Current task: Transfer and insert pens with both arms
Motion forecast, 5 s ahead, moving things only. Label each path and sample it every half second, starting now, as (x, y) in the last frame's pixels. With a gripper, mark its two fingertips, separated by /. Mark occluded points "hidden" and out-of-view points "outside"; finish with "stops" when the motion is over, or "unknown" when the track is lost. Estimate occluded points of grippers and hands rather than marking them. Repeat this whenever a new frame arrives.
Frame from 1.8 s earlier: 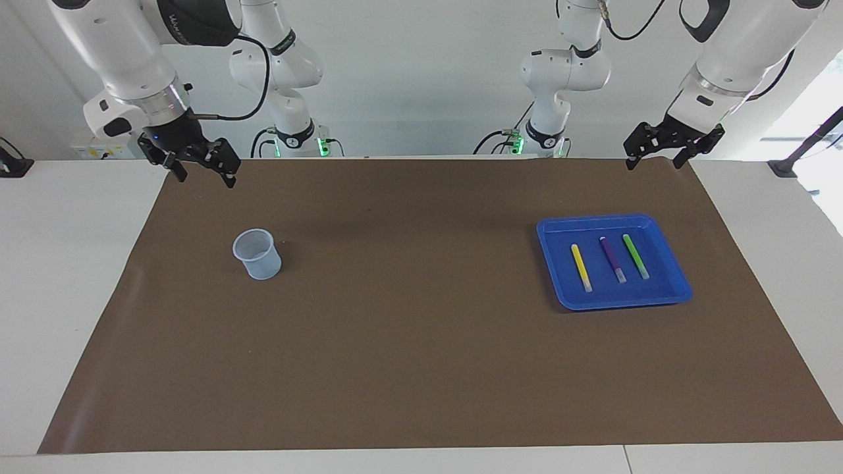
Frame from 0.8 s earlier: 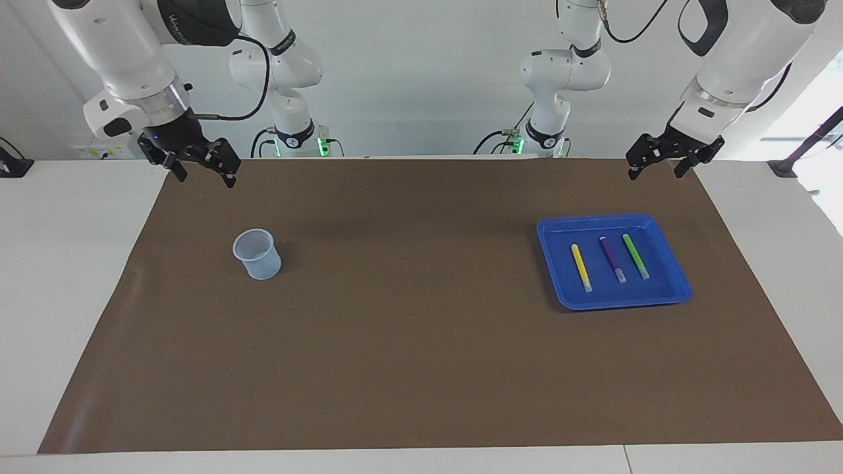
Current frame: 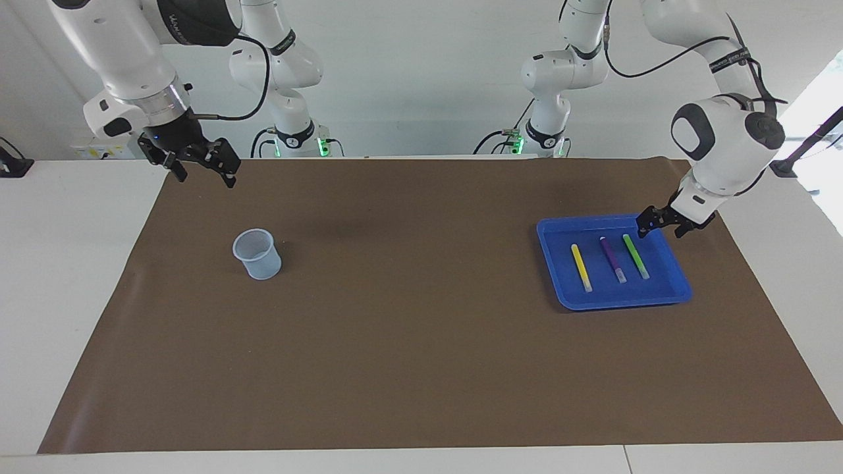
green pen: (636, 257) (636, 257) (636, 257) (636, 257) (639, 256) (644, 255) (649, 247) (620, 228) (573, 205) (545, 185) (511, 172)
robot's left gripper: (643, 235)/(678, 234) (636, 259)/(664, 258) (635, 263)/(660, 262) (635, 265)/(655, 264) (641, 265)/(648, 265) (642, 266)/(648, 266) (651, 259)/(657, 259) (635, 239)/(640, 237) (566, 210)/(568, 206) (545, 192)/(545, 186) (519, 180)/(517, 174)
robot's right gripper: (183, 179)/(229, 184) (183, 179)/(229, 184) (183, 179)/(229, 184) (183, 179)/(229, 184) (183, 179)/(229, 184) (183, 179)/(229, 184) (184, 179)/(230, 184) (185, 179)/(231, 184) (188, 179)/(233, 184) (234, 183)/(275, 178) (313, 176)/(350, 169)

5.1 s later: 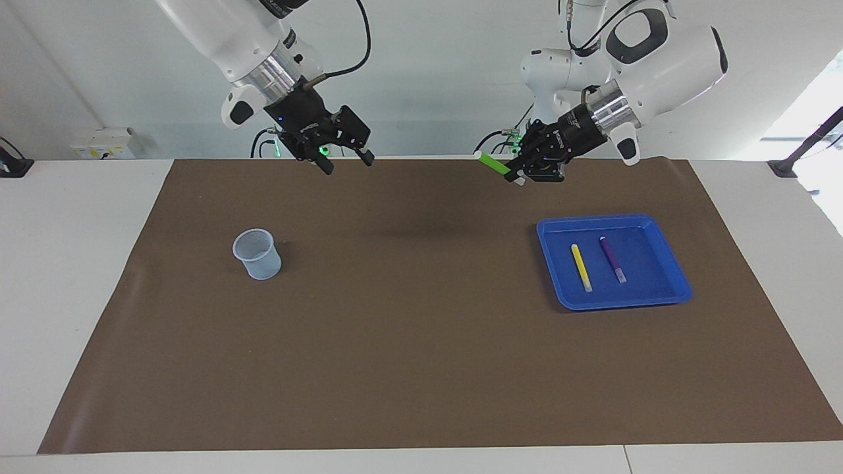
green pen: (499, 169) (487, 166) (480, 165) (475, 162) (476, 163) (475, 163) (471, 166) (448, 181) (414, 195) (325, 222) (260, 231)
robot's left gripper: (508, 178)/(506, 172) (494, 175)/(491, 169) (484, 174)/(482, 167) (480, 171)/(478, 165) (482, 173)/(480, 167) (481, 173)/(479, 167) (483, 176)/(478, 164) (504, 186)/(488, 151) (545, 200)/(525, 167) (560, 204)/(549, 174) (588, 208)/(584, 183)
robot's right gripper: (332, 171)/(369, 163) (379, 157)/(418, 145) (417, 153)/(458, 138) (439, 164)/(476, 149) (445, 162)/(479, 148) (461, 159)/(469, 156) (459, 161)/(468, 158) (438, 177)/(446, 174) (352, 210)/(361, 208) (274, 224)/(283, 224) (220, 228)/(229, 228)

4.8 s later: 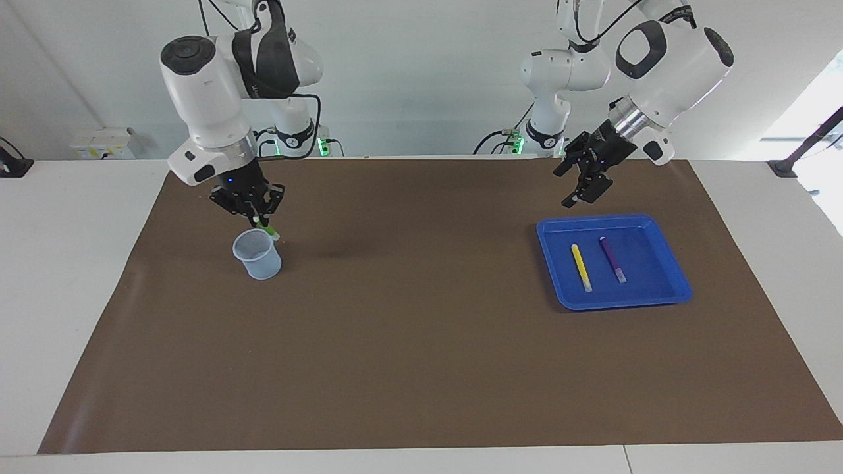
green pen: (265, 228) (253, 237) (246, 244) (248, 248) (245, 251) (245, 252) (256, 255) stops
purple pen: (613, 259) (613, 259) (613, 259) (613, 259) (613, 259) (613, 259) (613, 260) (615, 261) (619, 260) (627, 252) (623, 234)
robot's left gripper: (574, 206)/(567, 179) (602, 212)/(604, 190) (607, 229)/(624, 213) (607, 251)/(635, 242) (603, 258)/(632, 253) (602, 261)/(623, 258) (606, 264)/(620, 262) (611, 264)/(616, 263) (616, 264)/(622, 264) (626, 256)/(632, 255) (621, 239)/(626, 237)
robot's right gripper: (236, 224)/(244, 224) (225, 235)/(233, 234) (237, 240)/(244, 239) (237, 243)/(245, 243) (233, 244)/(240, 244) (226, 244)/(247, 244) (201, 234)/(241, 234) (185, 206)/(229, 207) (177, 193)/(222, 195) (190, 193)/(238, 196) (192, 193)/(240, 196)

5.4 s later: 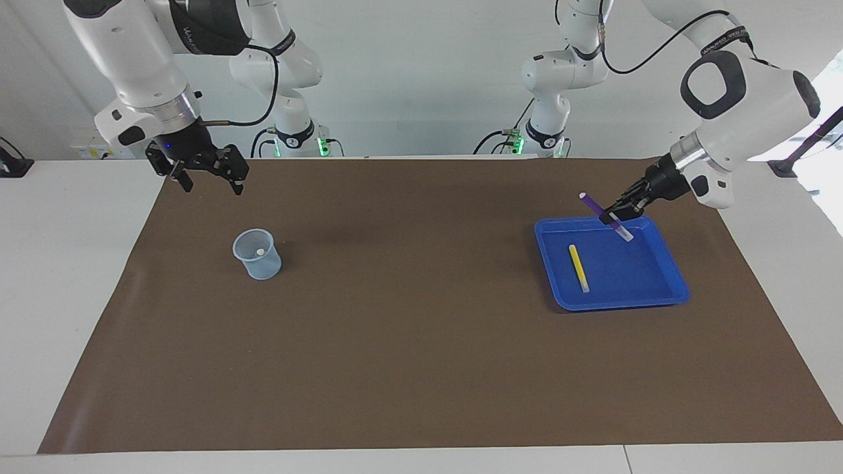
purple pen: (606, 217) (557, 188) (499, 170) (458, 166) (436, 165) (435, 163) (436, 163) (436, 163) (436, 163) (402, 180) (347, 200)
robot's left gripper: (605, 222)/(607, 218) (556, 193)/(555, 188) (493, 169)/(492, 163) (451, 171)/(449, 164) (435, 170)/(433, 164) (434, 169)/(432, 163) (436, 168)/(434, 162) (436, 169)/(434, 163) (436, 169)/(434, 163) (441, 176)/(434, 155) (487, 196)/(469, 160)
robot's right gripper: (190, 189)/(237, 192) (187, 182)/(234, 185) (189, 182)/(237, 184) (257, 179)/(299, 174) (341, 168)/(383, 158) (386, 153)/(429, 140) (392, 157)/(435, 143) (407, 158)/(433, 149) (420, 155)/(428, 152) (395, 168)/(403, 166) (325, 199)/(333, 199)

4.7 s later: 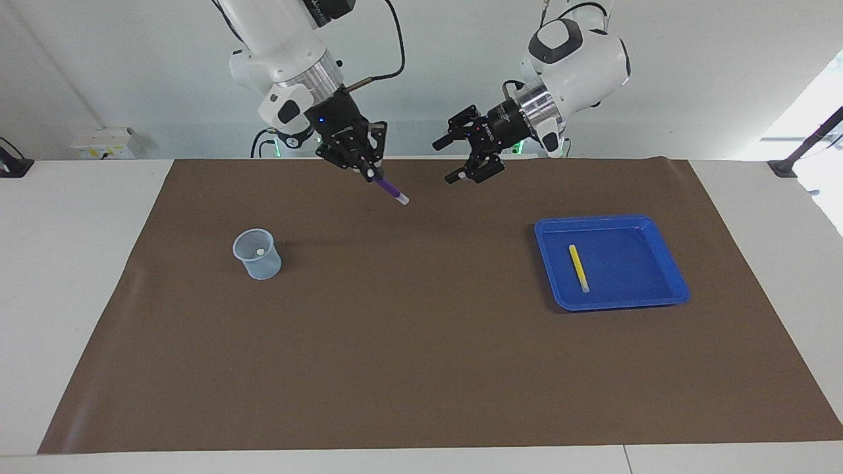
purple pen: (387, 187) (329, 206) (275, 220) (246, 228) (250, 235) (255, 244) (259, 251) (258, 258) stops
yellow pen: (578, 269) (578, 269) (578, 269) (578, 269) (578, 269) (578, 269) (578, 269) (578, 269) (583, 269) (596, 264) (603, 252)
robot's left gripper: (446, 179)/(435, 150) (517, 201)/(500, 165) (565, 211)/(551, 179) (600, 211)/(603, 188) (592, 243)/(616, 230) (574, 263)/(604, 255) (574, 271)/(601, 266) (575, 273)/(593, 269) (582, 272)/(587, 271) (592, 269)/(597, 268) (602, 257)/(607, 256)
robot's right gripper: (371, 179)/(380, 177) (305, 205)/(314, 204) (249, 216)/(257, 216) (231, 219)/(239, 219) (240, 231)/(247, 231) (245, 241)/(253, 240) (233, 241)/(259, 240) (212, 228)/(254, 226) (184, 203)/(229, 204) (168, 191)/(216, 194) (170, 190)/(218, 193)

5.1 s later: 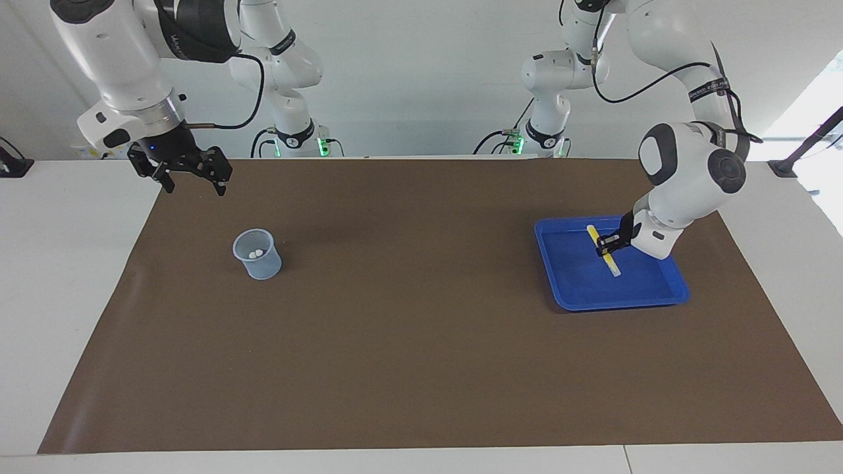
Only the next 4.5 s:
yellow pen: (603, 250) (587, 234) (551, 199) (516, 171) (471, 161) (445, 159) (441, 159) (441, 160) (440, 161) (434, 166)
robot's left gripper: (601, 255)/(606, 254) (571, 230)/(574, 226) (545, 200)/(545, 194) (507, 172)/(506, 166) (457, 165)/(456, 159) (442, 165)/(440, 160) (440, 166)/(439, 160) (441, 167)/(439, 161) (442, 168)/(440, 162) (448, 175)/(440, 156)
robot's right gripper: (171, 190)/(219, 193) (175, 190)/(223, 192) (180, 190)/(228, 191) (247, 189)/(292, 184) (323, 179)/(364, 165) (389, 163)/(430, 145) (411, 158)/(451, 139) (415, 160)/(446, 146) (429, 158)/(437, 154) (417, 166)/(425, 163)

